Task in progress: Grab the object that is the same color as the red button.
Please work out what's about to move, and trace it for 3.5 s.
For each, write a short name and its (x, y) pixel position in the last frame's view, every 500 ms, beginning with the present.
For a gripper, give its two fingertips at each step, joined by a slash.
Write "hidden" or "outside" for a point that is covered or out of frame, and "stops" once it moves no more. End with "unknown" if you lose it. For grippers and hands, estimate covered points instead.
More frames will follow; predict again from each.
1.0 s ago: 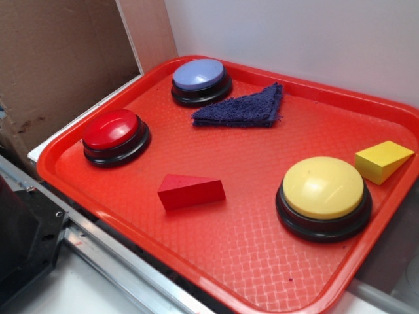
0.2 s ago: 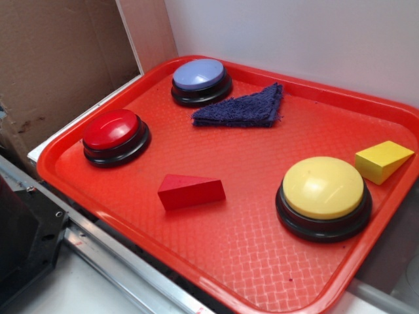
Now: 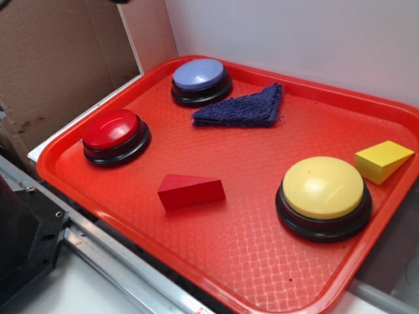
robot's right gripper: outside/(127, 3) (182, 77)/(195, 123) (183, 82)/(198, 129) (130, 117)/(157, 168) (149, 174)/(165, 223) (148, 190)/(163, 229) (171, 185)/(187, 222) (199, 197)/(213, 227)

